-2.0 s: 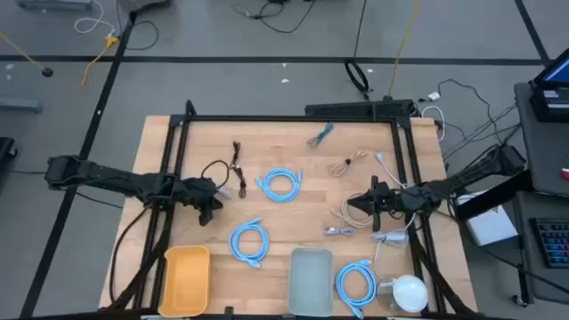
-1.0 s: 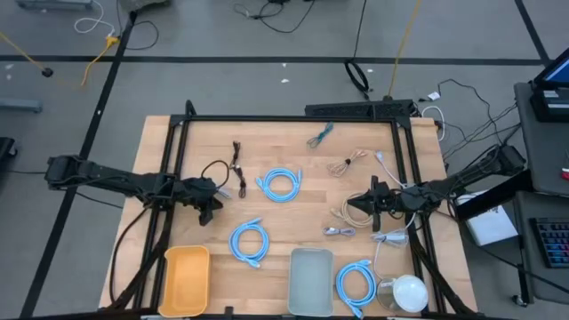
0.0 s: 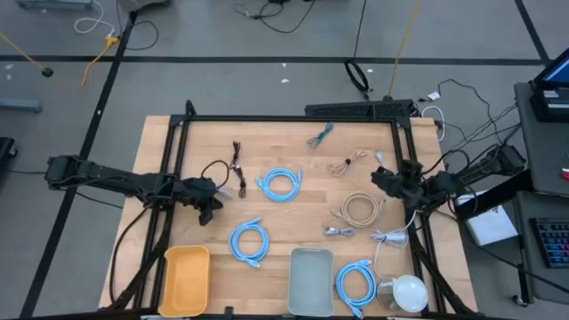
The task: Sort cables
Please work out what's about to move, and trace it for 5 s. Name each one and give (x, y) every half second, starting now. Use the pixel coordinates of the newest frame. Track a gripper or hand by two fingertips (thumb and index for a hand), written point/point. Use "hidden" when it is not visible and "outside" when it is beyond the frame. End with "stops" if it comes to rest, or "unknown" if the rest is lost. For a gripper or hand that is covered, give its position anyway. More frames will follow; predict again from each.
robot's left gripper: (222, 206)/(223, 208) (225, 202)/(226, 204) (226, 161)/(225, 161) (233, 136)/(233, 136) (251, 155)/(252, 157) (247, 148)/(248, 150) (252, 153)/(253, 155) (253, 162)/(254, 164) (254, 168)/(254, 170) (253, 172)/(254, 175) (253, 176)/(254, 178)
robot's right gripper: (371, 175)/(371, 175) (368, 173)/(368, 173) (370, 172)/(370, 172) (371, 168)/(371, 168) (364, 172)/(364, 172) (344, 151)/(349, 145) (315, 158)/(318, 149) (327, 149)/(329, 141) (318, 145)/(320, 137) stops

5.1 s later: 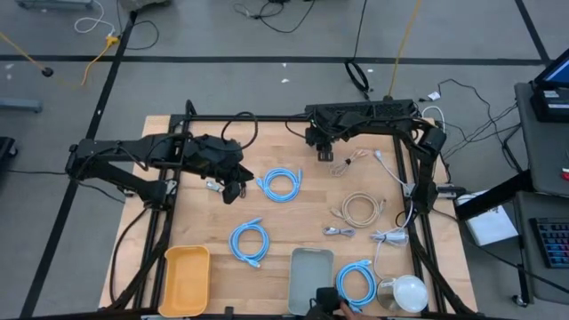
human hand: (335, 313)/(341, 302) (342, 318)/(349, 313) outside outside outside (344, 311)/(351, 300) (342, 305)/(346, 296) (340, 304)/(343, 295) (340, 308)/(345, 300) (336, 314)/(341, 306) (344, 312)/(350, 301)
robot's right gripper: (317, 144)/(318, 137) (321, 142)/(321, 138) (332, 141)/(334, 136) (347, 110)/(349, 107) (332, 138)/(334, 130) (327, 146)/(327, 138) (320, 140)/(321, 134) (317, 140)/(318, 134) (320, 139)/(320, 139) (314, 136)/(314, 136) (326, 137)/(326, 132)

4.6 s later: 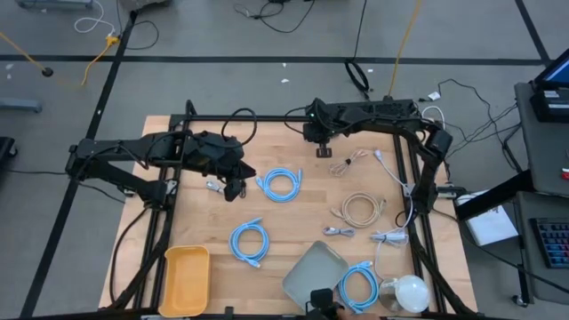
teal bundled cable: hidden hidden (321, 135) (321, 135) hidden (321, 136) (321, 136) (321, 136) (320, 138) (317, 145) (317, 212)
human hand: (334, 316)/(340, 308) (346, 311)/(353, 300) (352, 310)/(360, 299) (349, 315)/(361, 308) (341, 311)/(351, 301) (356, 303)/(364, 294) (353, 302)/(359, 293) (349, 302)/(355, 295) (349, 305)/(355, 298) outside outside
robot's left gripper: (256, 172)/(256, 174) (256, 177)/(256, 179) (256, 175)/(256, 178) (256, 176)/(256, 178) (255, 180)/(255, 183) (254, 182)/(255, 185) (254, 183)/(254, 186) (253, 183)/(254, 186) (254, 182)/(254, 185) (254, 179)/(255, 181) (258, 178)/(258, 180)
robot's right gripper: (313, 137)/(313, 137) (328, 131)/(329, 125) (330, 126)/(332, 120) (325, 134)/(327, 126) (313, 131)/(314, 124) (330, 131)/(331, 124) (326, 137)/(327, 130) (326, 141)/(326, 135) (326, 142)/(326, 141) (323, 153)/(323, 153) (326, 216)/(325, 215)

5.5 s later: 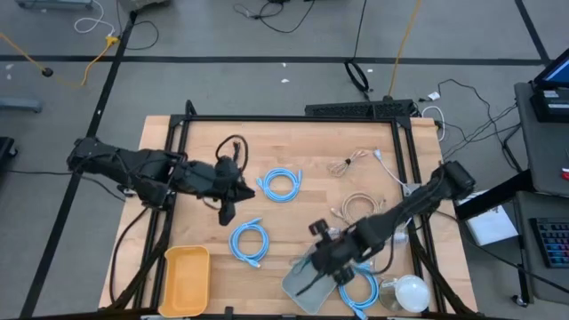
teal bundled cable: (309, 260) (315, 278) (316, 283) stops
robot's left gripper: (255, 194)/(255, 196) (249, 209)/(249, 211) (248, 210)/(248, 213) (247, 212)/(247, 215) (241, 209)/(241, 212) (257, 205)/(257, 208) (283, 187)/(283, 190) (273, 191)/(272, 200) (280, 193)/(280, 205) (283, 204)/(282, 216) (278, 206)/(279, 215)
robot's right gripper: (317, 258)/(317, 257) (321, 274)/(321, 274) (331, 273)/(331, 273) (324, 284)/(321, 277) (299, 261)/(299, 251) (304, 225)/(307, 214) (316, 202)/(320, 193) (318, 195)/(323, 187) (319, 195)/(324, 186) (319, 199)/(324, 191) (319, 203)/(324, 194)

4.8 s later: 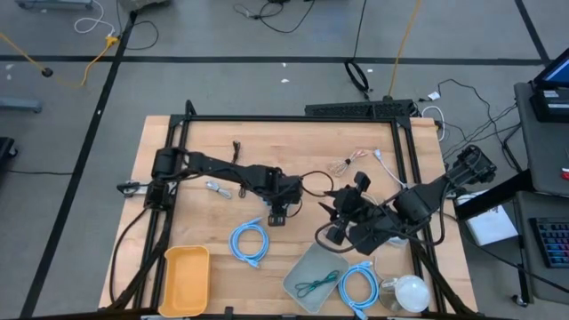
coiled blue cable: (278, 192) (278, 193) (238, 212) (195, 261) (184, 296) (177, 307) (181, 307) (190, 300) (175, 296) (196, 292) (202, 304)
robot's left gripper: (283, 202)/(283, 214) (275, 209)/(276, 211) (243, 221)/(243, 223) (188, 280)/(188, 282) outside outside outside outside (173, 313)/(173, 315) (193, 310)/(192, 312) outside
robot's right gripper: (319, 202)/(324, 193) (319, 203)/(324, 194) (321, 201)/(325, 191) (321, 197)/(325, 188) (315, 199)/(320, 190) (308, 206)/(313, 196) (301, 211)/(306, 201) (298, 212)/(302, 202) stops

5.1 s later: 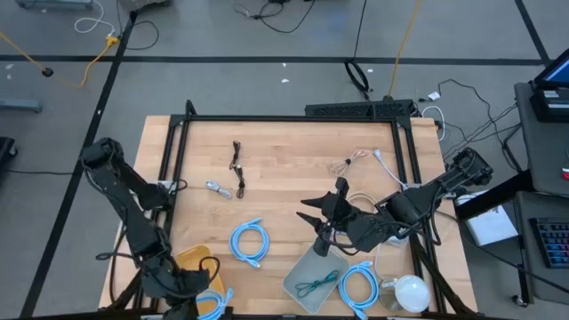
robot's left gripper: outside outside outside (199, 318)/outside (194, 313)/outside (198, 298)/(199, 308) (225, 219)/(229, 225) (233, 158)/(240, 160) (232, 156)/(240, 158) (232, 155)/(239, 157) (239, 162)/(239, 162)
robot's right gripper: (297, 212)/(301, 202) (297, 216)/(301, 206) (297, 220)/(301, 210) (299, 224)/(302, 214) (298, 224)/(301, 214) (297, 224)/(300, 214) (304, 217)/(309, 207) (300, 198)/(304, 190) (295, 181)/(300, 173) (298, 180)/(302, 171) (306, 180)/(310, 172)

